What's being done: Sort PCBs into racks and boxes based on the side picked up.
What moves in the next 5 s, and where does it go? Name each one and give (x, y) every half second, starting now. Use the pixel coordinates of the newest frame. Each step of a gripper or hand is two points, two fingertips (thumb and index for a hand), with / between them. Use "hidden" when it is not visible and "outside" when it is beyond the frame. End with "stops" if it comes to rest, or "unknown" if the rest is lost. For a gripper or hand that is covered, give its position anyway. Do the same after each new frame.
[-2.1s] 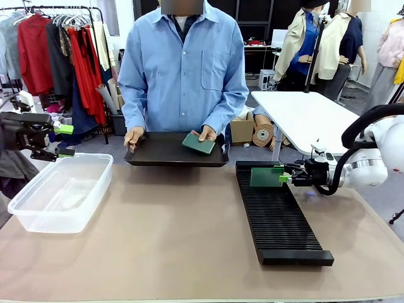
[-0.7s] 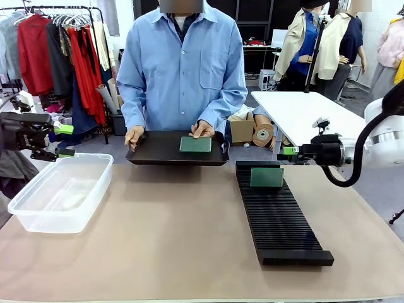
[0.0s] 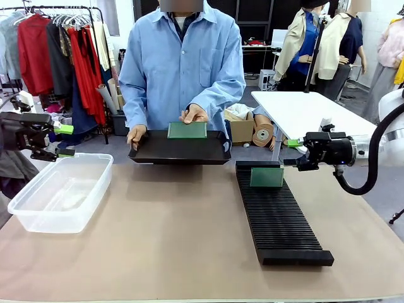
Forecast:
green circuit board: (187, 130) (187, 135) (187, 134) (188, 132) (191, 133) (193, 134) (197, 135) (198, 137) (200, 138) stops
hand on the right: (186, 122)/(182, 120) (187, 127)/(182, 124) (186, 126)/(182, 123) (187, 124)/(183, 122) (189, 124)/(185, 121) (192, 125)/(188, 122) (196, 127)/(192, 123) (198, 128)/(193, 125) (199, 129)/(194, 126) stops
robot's right gripper: (283, 163)/(287, 144) (285, 160)/(291, 139) (287, 153)/(293, 133) (286, 154)/(292, 133) (286, 154)/(292, 133) (286, 154)/(292, 133) (286, 154)/(292, 133) (279, 155)/(283, 135) (258, 156)/(260, 137) (249, 153)/(249, 135) (239, 154)/(238, 136)

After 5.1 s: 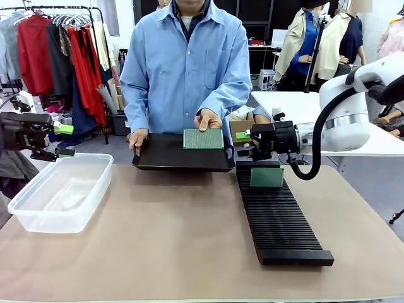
hand on the left: (136, 146)/(131, 150) (137, 146)/(131, 150) (138, 147)/(131, 150) (138, 147)/(132, 151) (138, 147)/(132, 151) (138, 147)/(132, 151) (137, 147)/(131, 151) (136, 148)/(129, 151) (134, 148)/(128, 151) (132, 147)/(126, 151) (128, 146)/(122, 150)
hand on the right: (203, 130)/(198, 127) (205, 131)/(199, 128) (205, 133)/(199, 130) (202, 134)/(197, 131) (201, 133)/(195, 129) (201, 133)/(195, 130) (201, 134)/(196, 131) (201, 134)/(196, 131) (201, 134)/(196, 131) (208, 130)/(213, 135) (220, 147)/(221, 156)
robot's right gripper: (237, 154)/(236, 137) (229, 151)/(228, 133) (219, 147)/(218, 130) (214, 144)/(214, 127) (212, 142)/(211, 131) (210, 139)/(210, 137) stops

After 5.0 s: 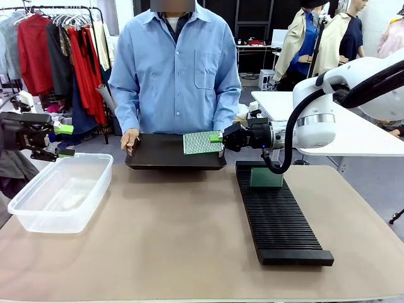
green circuit board: (203, 143) (203, 143) (203, 143) (207, 140) (223, 131) (246, 136) (263, 142) (272, 149) (278, 162) (283, 174) (284, 183)
black tray: (176, 151) (176, 151) (177, 150) (180, 149) (182, 148) (183, 147) (184, 147) (185, 146) (180, 147) stops
hand on the left: (128, 146)/(122, 150) (128, 144)/(122, 147) (129, 143)/(123, 146) (134, 141)/(127, 144) (137, 139)/(130, 142) (139, 138)/(132, 142) (140, 136)/(134, 140) (142, 135)/(135, 139) (136, 137)/(130, 140) (132, 139)/(125, 141) (134, 141)/(128, 143)
hand on the right: (220, 147)/(221, 156) (221, 146)/(222, 155) (222, 145)/(223, 154) (225, 143)/(226, 153) (230, 143)/(229, 152) (232, 141)/(230, 151) (234, 141)/(237, 145) (235, 141)/(239, 143) (230, 141)/(234, 143) stops
robot's right gripper: (210, 140)/(210, 139) (210, 140)/(210, 139) (210, 140)/(210, 139) (212, 139)/(212, 139) (230, 128)/(230, 127) (255, 133)/(256, 133) (270, 139)/(270, 139) (282, 147)/(282, 147) (287, 160)/(287, 160) (291, 172)/(292, 172) (292, 181)/(293, 181)

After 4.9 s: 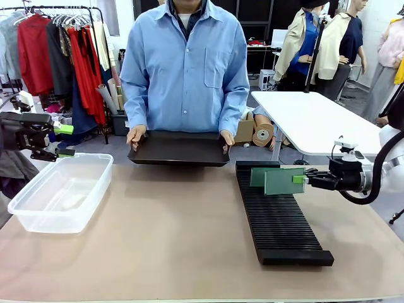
green circuit board: (285, 181) (283, 191) (281, 198) (279, 200) stops
robot's right gripper: (292, 179)/(293, 179) (291, 189)/(292, 189) (288, 197)/(289, 198) (287, 198)/(288, 199) (287, 197)/(287, 198) (287, 198)/(287, 198) (286, 198)/(286, 199) stops

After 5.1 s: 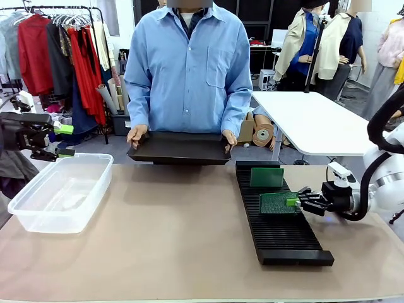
robot's right gripper: (286, 201)/(286, 202) (286, 202)/(286, 202) (286, 202)/(287, 202) (286, 202)/(287, 202) (286, 201)/(287, 202) (285, 199)/(287, 202) (284, 194)/(291, 203) (285, 190)/(295, 203) stops

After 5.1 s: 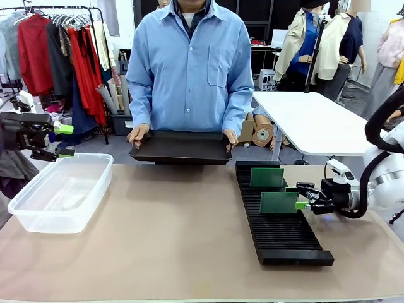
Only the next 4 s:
robot's right gripper: (285, 192)/(295, 204) (284, 184)/(294, 197) (283, 177)/(293, 186) (283, 176)/(293, 176) (287, 173)/(295, 165) (291, 167)/(296, 150) (291, 162)/(296, 139) stops

